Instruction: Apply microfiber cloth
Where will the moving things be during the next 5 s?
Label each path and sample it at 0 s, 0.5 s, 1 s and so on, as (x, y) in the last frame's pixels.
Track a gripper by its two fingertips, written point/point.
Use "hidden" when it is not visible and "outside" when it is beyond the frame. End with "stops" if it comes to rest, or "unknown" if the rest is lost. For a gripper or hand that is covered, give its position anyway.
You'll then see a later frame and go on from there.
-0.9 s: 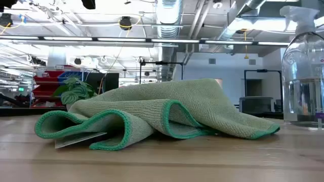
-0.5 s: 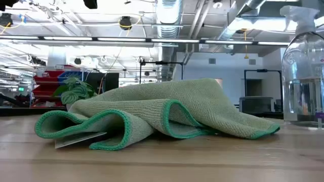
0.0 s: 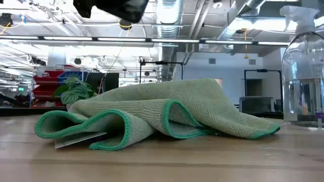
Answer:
black smartphone: (124, 2) (137, 18) (111, 48) (86, 78) (80, 98) hidden hidden hidden hidden hidden hidden
clear spray bottle: (306, 73) (306, 73) (306, 73) (306, 73) (306, 73) (306, 73) (306, 73) (306, 73) (306, 73) (309, 71) (311, 69)
left gripper: outside (140, 4)/(134, 8) (116, 37)/(109, 43) (92, 70)/(85, 77) (87, 92)/(79, 99) (89, 100)/(76, 109) (94, 97)/(80, 105) (93, 64)/(87, 77) (91, 30)/(93, 46) (87, 16)/(93, 32) (87, 15)/(93, 30)
right gripper: outside outside outside outside (175, 1)/(177, 2) (179, 3)/(181, 5) (190, 9)/(193, 13) outside outside (295, 1)/(290, 13) (295, 2)/(284, 10)

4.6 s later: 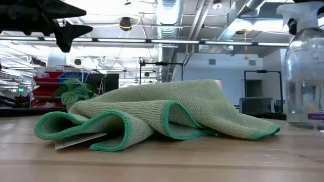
clear spray bottle: (310, 70) (312, 69) (314, 68) (314, 67) stops
left gripper: (87, 13)/(93, 29) (87, 15)/(93, 30) (87, 17)/(93, 32) (86, 18)/(92, 33) (85, 19)/(92, 34) (84, 20)/(91, 34) (86, 35)/(92, 46) (86, 40)/(91, 50) (85, 42)/(90, 51) (86, 41)/(91, 49) (88, 41)/(91, 48)
right gripper: (295, 1)/(290, 13) (295, 3)/(283, 9) (296, 4)/(276, 6) (295, 12)/(275, 15) (294, 20)/(274, 24) (293, 28)/(273, 32) (263, 39)/(260, 41) (258, 41)/(257, 43) stops

